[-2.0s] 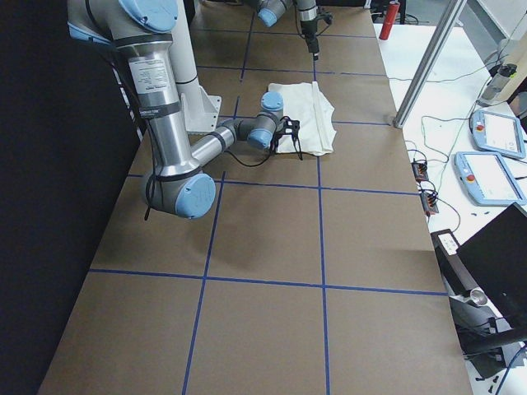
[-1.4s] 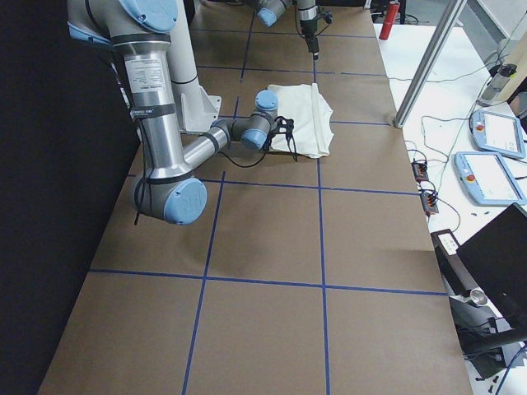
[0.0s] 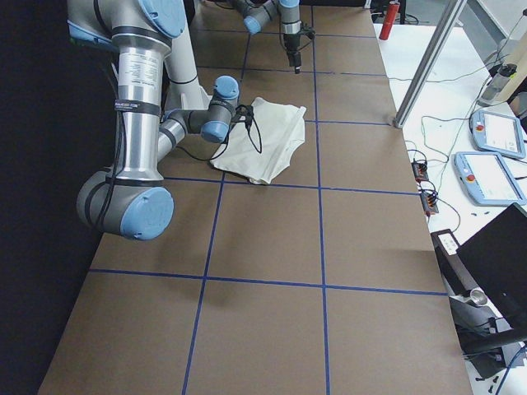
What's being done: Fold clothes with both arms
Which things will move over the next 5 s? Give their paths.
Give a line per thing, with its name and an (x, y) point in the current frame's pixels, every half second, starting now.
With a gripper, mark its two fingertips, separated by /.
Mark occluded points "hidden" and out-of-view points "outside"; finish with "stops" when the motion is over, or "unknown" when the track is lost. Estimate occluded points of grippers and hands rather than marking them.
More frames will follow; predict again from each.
white cloth garment: (263, 141) (263, 141) (263, 141) (263, 141) (263, 141) (264, 140) (265, 139) (266, 138) (272, 132) (286, 124) (300, 119)
robot's left gripper: (292, 67)/(297, 74) (261, 89)/(268, 95) (250, 96)/(256, 101) (251, 96)/(258, 101) (254, 96)/(261, 103) (254, 98)/(261, 104) (255, 100)/(260, 104) (259, 101)/(259, 101) (286, 91)/(286, 91) (320, 93)/(320, 93) (342, 92)/(342, 93)
robot's right gripper: (225, 125)/(224, 141) (257, 105)/(255, 126) (261, 106)/(259, 126) (263, 105)/(261, 125) (265, 106)/(263, 127) (265, 107)/(263, 128) (265, 108)/(263, 128) (265, 108)/(263, 128) (266, 109)/(263, 130) (268, 113)/(265, 133) (270, 117)/(267, 137)

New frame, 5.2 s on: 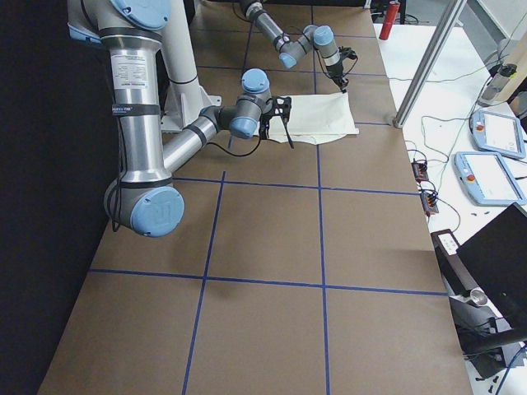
robot's left gripper: (344, 93)/(344, 93) (346, 83)/(352, 88) (332, 61)/(339, 69) (314, 51)/(319, 58) (310, 51)/(314, 58) (308, 53)/(313, 60) (307, 54)/(311, 61) (306, 56)/(310, 63) (306, 56)/(310, 64) (304, 58)/(308, 65) (301, 61)/(305, 68)
robot's right gripper: (270, 117)/(267, 137) (273, 116)/(270, 135) (279, 115)/(277, 133) (272, 113)/(272, 127) (262, 120)/(262, 131) (260, 125)/(260, 135) (259, 130)/(259, 139) (261, 132)/(261, 141) (262, 132)/(262, 141) (264, 135)/(264, 143) (269, 143)/(270, 151)

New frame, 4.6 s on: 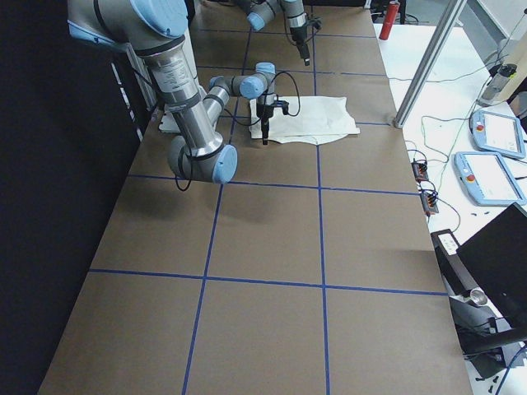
robot's left gripper: (303, 59)/(307, 66) (300, 62)/(304, 69) (299, 62)/(304, 69) (288, 69)/(295, 75) (259, 89)/(269, 94) (248, 97)/(257, 102) (250, 97)/(258, 102) (251, 98)/(258, 102) (253, 100)/(254, 100) (252, 96)/(253, 97) (252, 93)/(252, 93)
robot's right gripper: (264, 136)/(265, 145) (270, 146)/(271, 154) (278, 136)/(280, 146) (282, 114)/(284, 127) (280, 101)/(281, 116) (279, 101)/(280, 116) (279, 101)/(280, 117) (279, 102)/(280, 117) (280, 102)/(281, 117) (277, 102)/(276, 117) (269, 106)/(261, 119)

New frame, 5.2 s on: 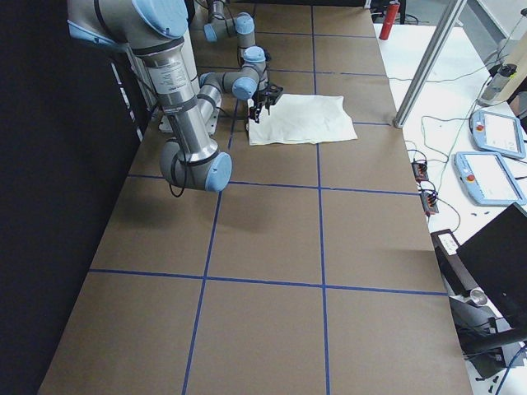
robot's left gripper: (252, 93)/(252, 93) (252, 93)/(252, 93) (252, 93)/(252, 93) (252, 93)/(252, 94) (252, 94)/(252, 94) (252, 94)/(252, 94) (252, 94)/(252, 94) (249, 89)/(250, 89) (236, 83)/(237, 83) (244, 79)/(244, 79) (279, 76)/(280, 76)
robot's right gripper: (267, 110)/(258, 123) (261, 119)/(251, 131) (261, 125)/(250, 136) (260, 129)/(250, 140) (259, 131)/(252, 139) (258, 131)/(252, 137) (258, 129)/(258, 130) (253, 122)/(253, 123) (236, 115)/(236, 116) (256, 113)/(255, 114) (285, 112)/(284, 112)

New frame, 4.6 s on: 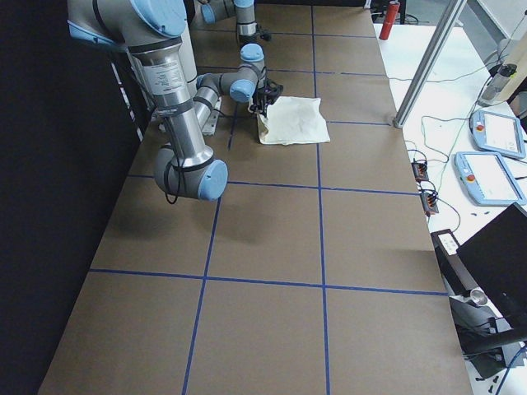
white cloth garment: (291, 120) (296, 121) (301, 122) (301, 121) (301, 120) (301, 119) (301, 119) (300, 119) (299, 119) stops
robot's left gripper: (252, 77)/(252, 77) (287, 77)/(287, 78) (306, 87)/(306, 87) (316, 80)/(322, 84) (314, 79)/(322, 82) (299, 94)/(306, 94) (291, 100)/(297, 101) (280, 99)/(285, 100) (273, 102)/(277, 103) (265, 105)/(268, 107) (255, 96)/(257, 97)
robot's right gripper: (263, 113)/(263, 114) (291, 112)/(290, 113) (310, 122)/(310, 123) (330, 122)/(322, 133) (336, 118)/(329, 134) (344, 122)/(337, 137) stops

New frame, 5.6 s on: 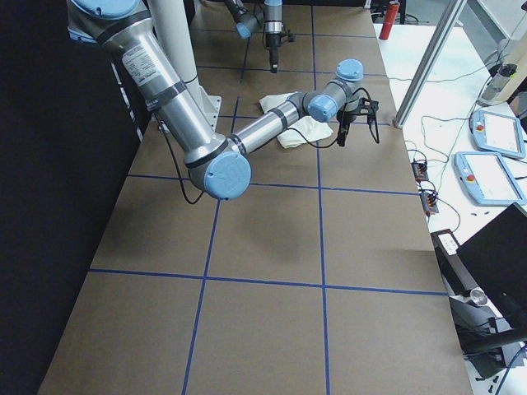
robot's left gripper: (274, 72)/(275, 73) (312, 30)/(311, 36) outside/(322, 5) outside outside outside stops
robot's right gripper: (347, 129)/(342, 146) (346, 168)/(349, 187) (326, 227)/(333, 251) (305, 249)/(314, 278) (311, 244)/(320, 273) (309, 244)/(314, 274) (305, 247)/(309, 277) (300, 251)/(302, 282) (303, 255)/(303, 285) stops

